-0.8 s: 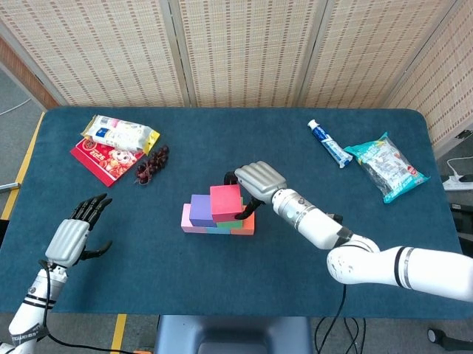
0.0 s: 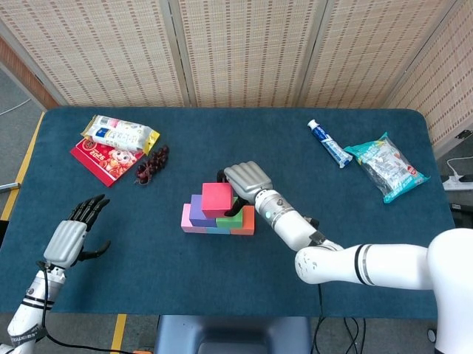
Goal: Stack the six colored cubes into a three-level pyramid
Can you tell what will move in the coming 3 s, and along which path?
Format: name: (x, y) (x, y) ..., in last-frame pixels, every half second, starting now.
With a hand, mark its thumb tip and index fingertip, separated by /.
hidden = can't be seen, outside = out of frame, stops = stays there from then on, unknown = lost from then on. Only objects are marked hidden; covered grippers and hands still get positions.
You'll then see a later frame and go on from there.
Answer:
left robot hand: (110, 241)/(109, 200) (109, 242)/(108, 201) (108, 242)/(107, 201) (109, 242)/(108, 201) (100, 238)/(96, 197) (81, 242)/(71, 200) (72, 257)/(61, 216)
right robot hand: (225, 214)/(219, 181) (221, 215)/(216, 183) (221, 217)/(216, 183) (223, 220)/(213, 179) (243, 215)/(233, 162) (306, 217)/(310, 162) (377, 245)/(395, 192)

